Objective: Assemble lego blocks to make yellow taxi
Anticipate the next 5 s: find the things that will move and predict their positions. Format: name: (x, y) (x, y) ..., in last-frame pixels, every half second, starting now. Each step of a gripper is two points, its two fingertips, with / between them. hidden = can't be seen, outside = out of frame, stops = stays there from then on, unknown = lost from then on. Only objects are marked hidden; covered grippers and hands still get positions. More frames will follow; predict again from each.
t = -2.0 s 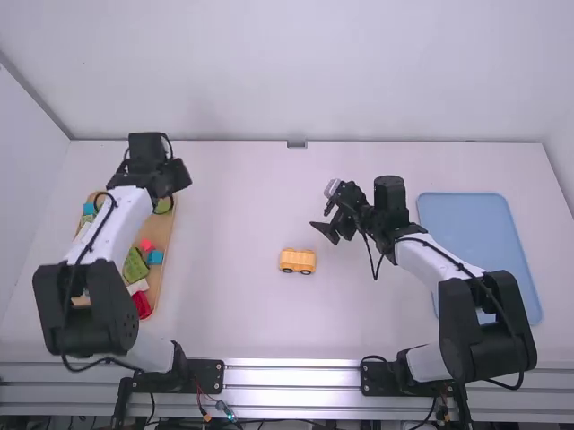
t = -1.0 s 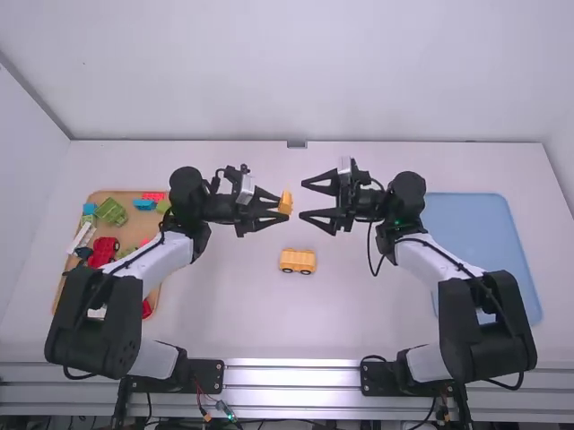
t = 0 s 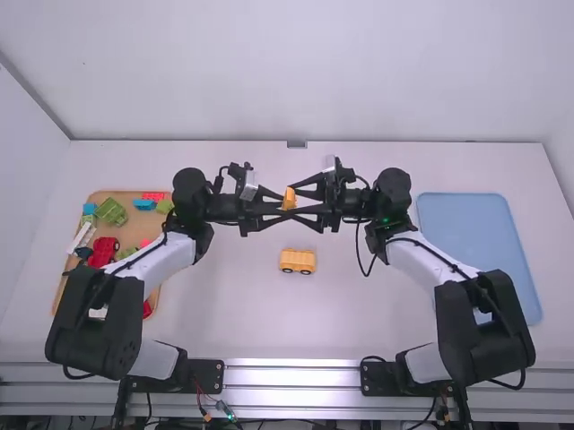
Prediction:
yellow lego roof block: (289, 200) (289, 201) (297, 202) (329, 206) (341, 246) (341, 259) (339, 266) stops
robot's left gripper: (292, 203)/(292, 212) (292, 203)/(293, 212) (291, 188)/(294, 222) (256, 186)/(281, 204) (255, 194)/(263, 228) (263, 215)/(257, 257) (263, 211)/(258, 253) (264, 205)/(260, 246) (269, 211)/(266, 246) (284, 218)/(279, 254) (284, 220)/(279, 255)
robot's right gripper: (287, 212)/(288, 190) (288, 206)/(289, 193) (290, 199)/(292, 190) (326, 204)/(334, 200) (335, 250)/(340, 242) (330, 266)/(333, 257) (331, 273)/(337, 256) (324, 259)/(336, 228) (333, 271)/(346, 239) (335, 281)/(344, 256) (335, 276)/(341, 258)

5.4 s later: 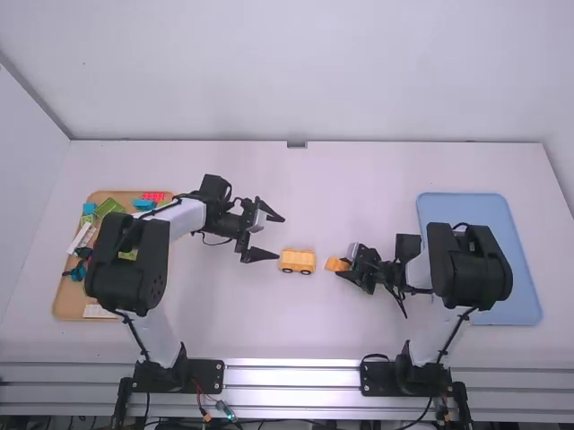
yellow lego roof block: (338, 265) (335, 256) (317, 252) (316, 253) (313, 254) (305, 254) (301, 255) stops
robot's left gripper: (284, 221)/(279, 256) (285, 232)/(282, 266) (293, 243)/(293, 275) (296, 247)/(295, 272) (295, 253)/(294, 271) stops
robot's right gripper: (336, 271)/(339, 262) (333, 263)/(335, 253) (317, 258)/(318, 249) (316, 259)/(317, 249) (313, 260)/(314, 250) (306, 258)/(306, 248) (302, 262)/(302, 253) stops

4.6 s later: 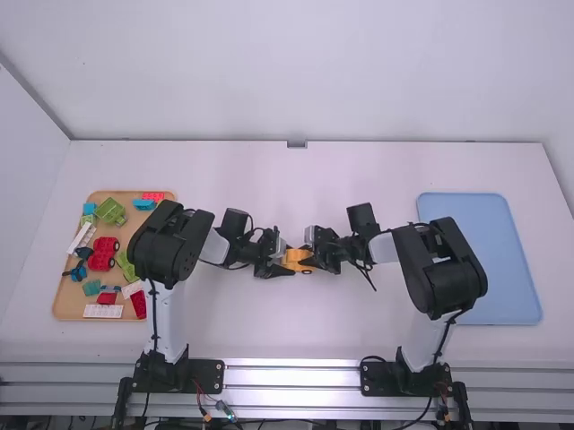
yellow lego roof block: (299, 256) (299, 256) (299, 256) (300, 256) (300, 256) (299, 256) (299, 256) (298, 256) (317, 242) (386, 220) (454, 234)
yellow lego wheeled car base: (298, 262) (298, 262) (298, 262) (298, 262) (298, 262) (298, 262) (298, 262) (298, 262) (317, 247) (386, 226) (452, 238)
robot's left gripper: (295, 253)/(295, 271) (295, 253)/(295, 271) (295, 252)/(295, 271) (296, 252)/(295, 270) (296, 252)/(296, 271) (296, 245)/(296, 276) (276, 234)/(283, 263) (232, 194)/(256, 215) (192, 181)/(228, 182) (189, 174)/(225, 171) (183, 171)/(220, 168)
robot's right gripper: (299, 262)/(300, 252) (299, 263)/(299, 253) (299, 262)/(299, 253) (300, 262)/(301, 251) (302, 264)/(303, 246) (316, 260)/(322, 228) (304, 274)/(308, 241) (290, 272)/(291, 247) (296, 266)/(298, 249) (388, 220)/(403, 208) (446, 234)/(465, 234)

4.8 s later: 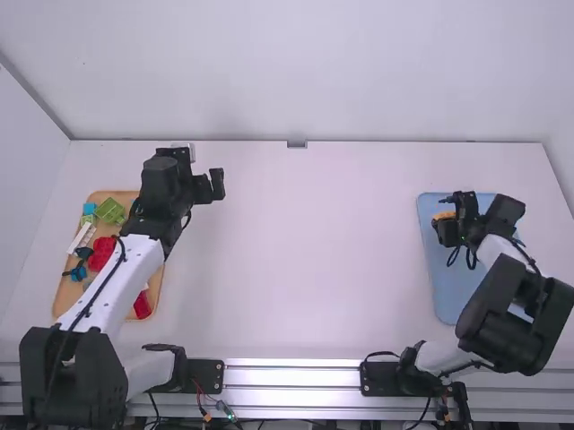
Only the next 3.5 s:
yellow lego roof block: (448, 220) (463, 254) (461, 255) (463, 255) hidden (464, 255) stops
yellow lego wheeled car base: (447, 226) (459, 256) (458, 258) (460, 258) hidden (460, 258) stops
robot's left gripper: (184, 173)/(221, 170) (184, 172)/(221, 169) (196, 171)/(234, 175) (180, 165)/(219, 169) (169, 197)/(198, 199) (179, 234)/(193, 235) (189, 254)/(191, 254) (185, 247)/(185, 247)
robot's right gripper: (436, 223)/(455, 220) (446, 238)/(481, 244) (433, 209)/(474, 209) (405, 199)/(448, 189) (404, 207)/(434, 205) (406, 240)/(418, 241) (409, 248)/(412, 248) (412, 247)/(412, 247)

